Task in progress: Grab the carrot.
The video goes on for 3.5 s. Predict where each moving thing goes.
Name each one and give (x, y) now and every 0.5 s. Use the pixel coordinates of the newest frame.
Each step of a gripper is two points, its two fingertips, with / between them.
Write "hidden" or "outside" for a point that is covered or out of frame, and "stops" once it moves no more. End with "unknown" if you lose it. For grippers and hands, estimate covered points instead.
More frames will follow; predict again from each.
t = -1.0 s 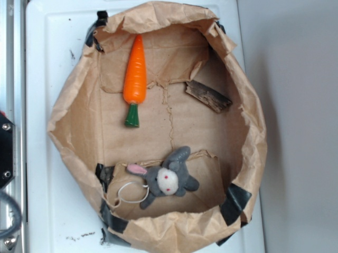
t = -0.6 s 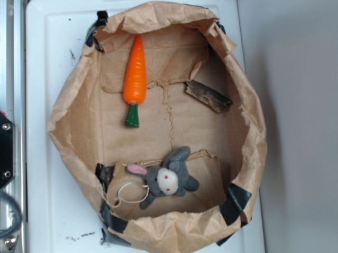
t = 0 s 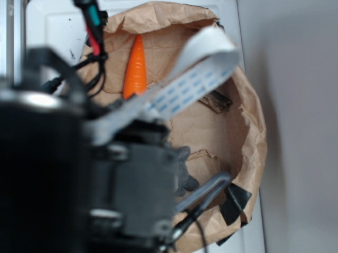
orange toy carrot: (135, 81) (135, 81) hidden hidden (135, 81) (140, 82) (144, 83) (148, 83)
robot's right gripper: (78, 152)/(126, 212) (89, 153)/(142, 206) (102, 110)/(145, 144) (122, 100)/(160, 133) (127, 98)/(166, 128) (130, 105)/(169, 129) (127, 93)/(164, 115) (136, 94)/(164, 110)

